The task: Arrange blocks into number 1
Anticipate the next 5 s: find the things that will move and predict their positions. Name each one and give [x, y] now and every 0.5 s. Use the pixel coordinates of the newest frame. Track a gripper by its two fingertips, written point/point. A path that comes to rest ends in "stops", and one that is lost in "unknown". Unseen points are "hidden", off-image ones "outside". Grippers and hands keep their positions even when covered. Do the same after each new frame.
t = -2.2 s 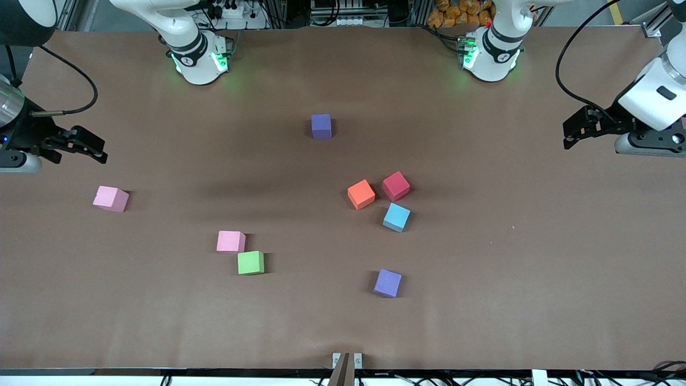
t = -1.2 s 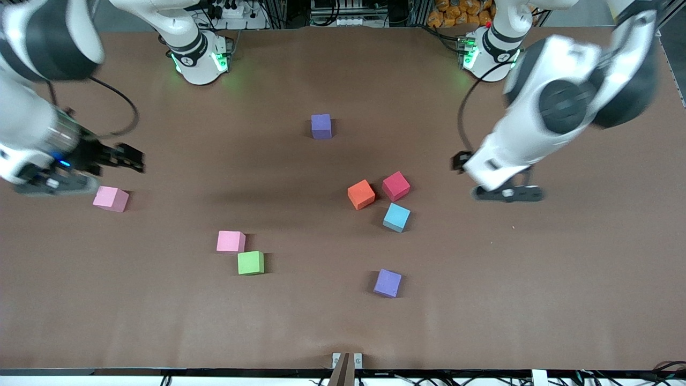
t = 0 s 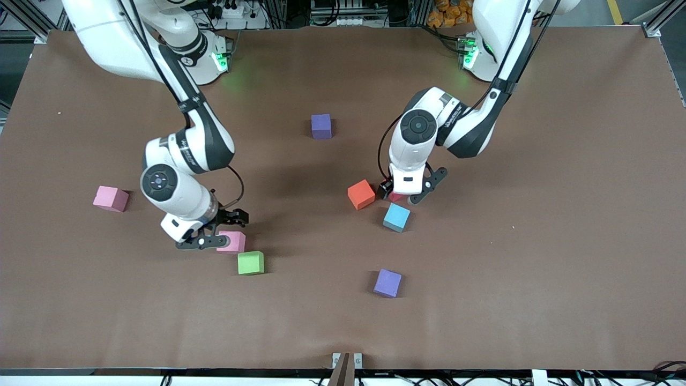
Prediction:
pink block: [230, 241] [230, 241] [230, 242] [237, 239] [265, 216] [303, 182] [312, 163] [320, 144] stops
robot's right gripper: [212, 227]/[242, 224] [212, 233]/[241, 230] [213, 239]/[242, 236] [224, 242]/[243, 240] [254, 213]/[273, 214] [297, 173]/[314, 174] [311, 150]/[328, 151] [311, 140]/[328, 140] [312, 138]/[328, 139] [306, 138]/[332, 138] [287, 155]/[316, 156]

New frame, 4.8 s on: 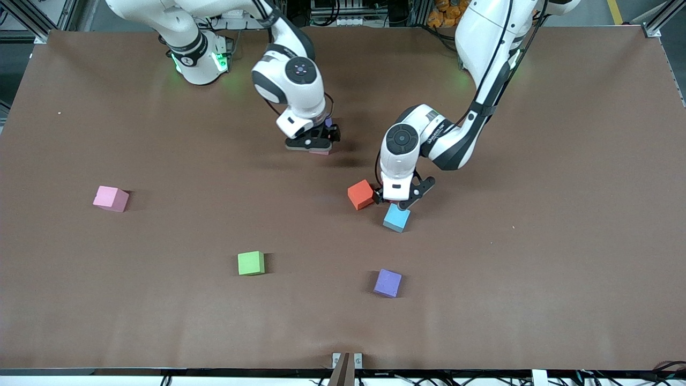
red block: hidden [393, 191] [390, 188] hidden hidden [319, 164] [318, 161] [316, 158] [315, 155] hidden [315, 155]
green block: [251, 263] [251, 263] [251, 263] [251, 263] [251, 263] [250, 264] [227, 263] [201, 249] [202, 248] [209, 246] [258, 225]
robot's left gripper: [383, 198]/[403, 181] [382, 197]/[400, 181] [385, 193]/[400, 183] [356, 183]/[374, 177] [323, 178]/[341, 177] [312, 167]/[329, 168] [309, 161]/[326, 162] [308, 157]/[324, 158] [303, 154]/[326, 156] [308, 173]/[335, 171] [335, 205]/[362, 195]
robot's right gripper: [303, 143]/[330, 144] [256, 180]/[286, 181] [218, 231]/[250, 230] [221, 259]/[252, 257] [230, 264]/[260, 262] [237, 265]/[260, 264] [219, 267]/[239, 265] [187, 252]/[209, 249] [188, 251]/[210, 247] [195, 248]/[216, 245] [246, 226]/[266, 225]

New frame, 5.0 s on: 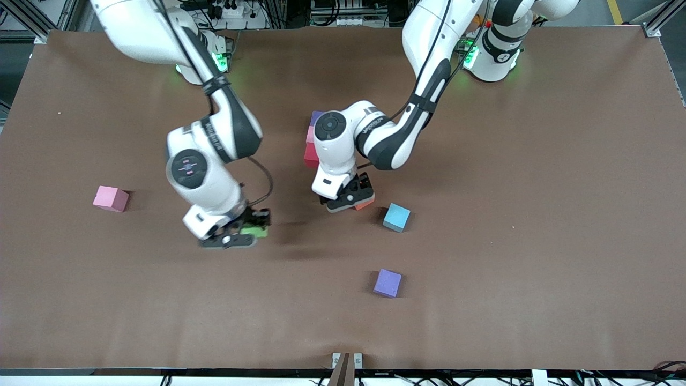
green block: [254, 227] [292, 201] [305, 183] [312, 174] stops
robot's left gripper: [333, 204]/[360, 194] [346, 210]/[372, 198] [358, 219]/[383, 204] [369, 223]/[389, 202] [384, 224]/[398, 200] [392, 228]/[405, 203] [391, 229]/[403, 204] [393, 225]/[401, 209] [391, 222]/[402, 208] [371, 212]/[387, 203] [340, 193]/[358, 189]
robot's right gripper: [242, 228]/[262, 227] [287, 195]/[306, 195] [302, 175]/[320, 176] [302, 175]/[320, 175] [301, 175]/[318, 176] [302, 175]/[319, 177] [303, 175]/[320, 178] [301, 175]/[322, 178] [293, 178]/[321, 181] [237, 197]/[269, 199] [165, 203]/[198, 207]

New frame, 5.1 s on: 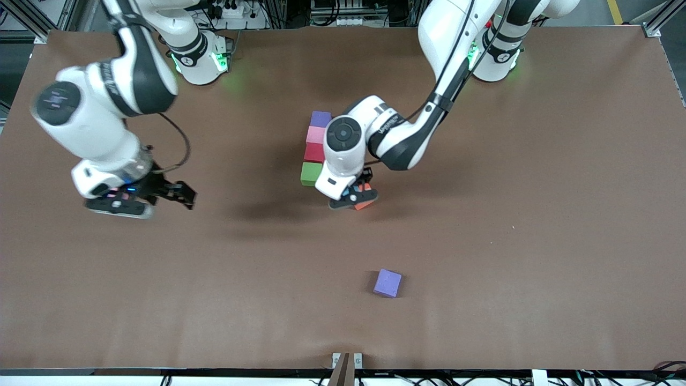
light blue block: hidden hidden hidden [326, 92] [324, 100] [322, 105] [322, 106] hidden hidden hidden [323, 109]
robot's left gripper: [338, 189]/[355, 185] [323, 153]/[340, 150] [320, 94]/[337, 92] [318, 88]/[333, 88] [318, 96]/[333, 97] [312, 103]/[327, 104] [312, 105]/[327, 107] [314, 108]/[329, 110] [315, 108]/[332, 109] [311, 109]/[337, 110] [359, 160]/[391, 152]
robot's right gripper: [157, 202]/[190, 206] [115, 200]/[148, 207] [85, 193]/[118, 203] [93, 191]/[126, 200] [107, 187]/[142, 194] [74, 165]/[113, 169] [65, 156]/[105, 158] [67, 156]/[108, 157] stops

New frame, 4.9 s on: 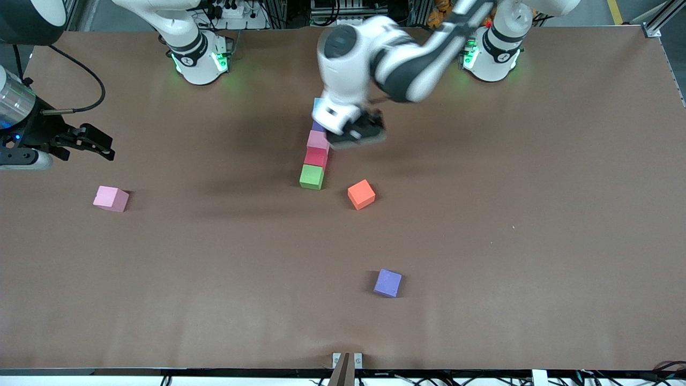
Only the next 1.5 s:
robot's left gripper: [337, 140]/[368, 135] [417, 188]/[452, 178] [499, 181]/[542, 175] [561, 146]/[610, 144]
robot's right gripper: [71, 157]/[112, 157] [59, 155]/[101, 155] [50, 153]/[93, 154] [43, 146]/[86, 147]

